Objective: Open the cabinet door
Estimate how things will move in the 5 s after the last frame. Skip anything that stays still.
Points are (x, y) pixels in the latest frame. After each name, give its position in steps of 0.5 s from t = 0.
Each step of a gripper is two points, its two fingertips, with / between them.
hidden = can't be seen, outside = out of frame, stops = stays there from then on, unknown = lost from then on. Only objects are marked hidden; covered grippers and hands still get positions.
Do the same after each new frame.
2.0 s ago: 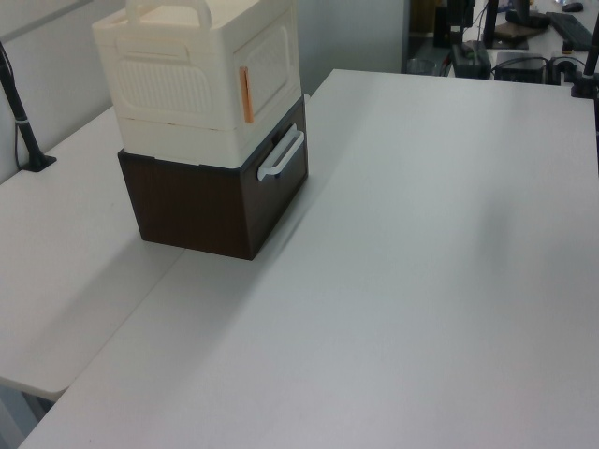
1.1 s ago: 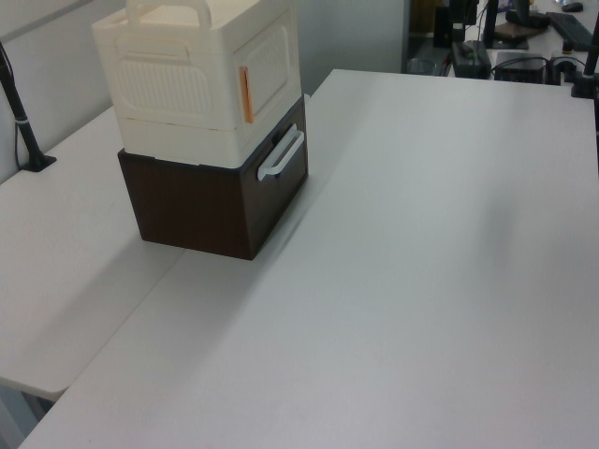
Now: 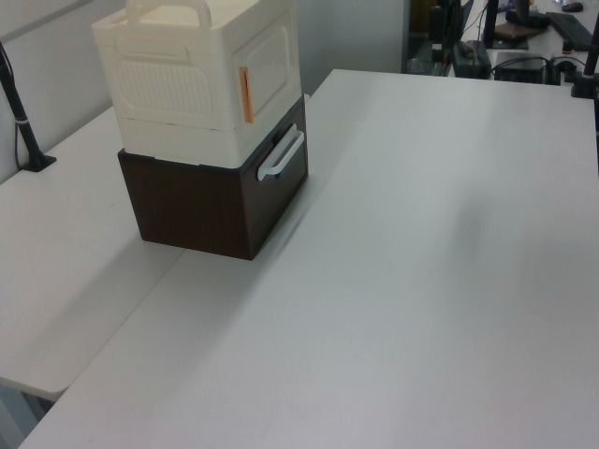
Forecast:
gripper: (451, 48)/(440, 63) (451, 48)/(440, 63) (436, 53)/(425, 70) (390, 54)/(382, 71) (332, 57)/(323, 75) (303, 63)/(291, 79) (290, 58)/(276, 73) (272, 82)/(258, 98) (259, 94)/(245, 109) (254, 88)/(245, 99) (252, 90)/(246, 98)

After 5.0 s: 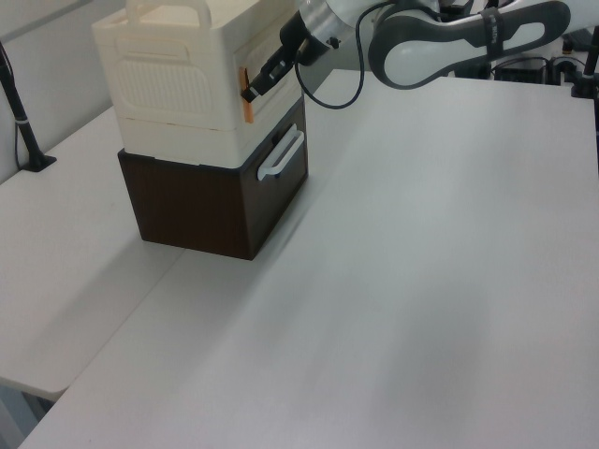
cream cabinet door with orange handle: (266, 71) (266, 71) (266, 71) (266, 71) (266, 71) (266, 71) (266, 71) (266, 71) (269, 72) (272, 73) (283, 73)
gripper: (252, 91)/(246, 98) (251, 92)/(246, 98) (250, 94)/(246, 99) (250, 90)/(246, 95) (251, 91)/(244, 102) (251, 97)/(245, 106) (251, 98)/(247, 103) (251, 98)/(248, 103) (260, 101)/(257, 105) (265, 101)/(262, 105) (287, 99)/(285, 103)

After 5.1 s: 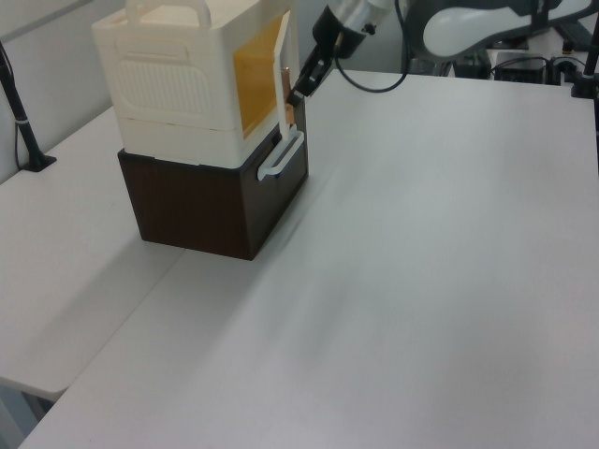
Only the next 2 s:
cream cabinet door with orange handle: (285, 73) (307, 70) (332, 63) (347, 56) (352, 53)
gripper: (295, 98)/(293, 102) (333, 94)/(332, 98) (387, 66)/(385, 79) (446, 27)/(440, 42) (481, 8)/(468, 21)

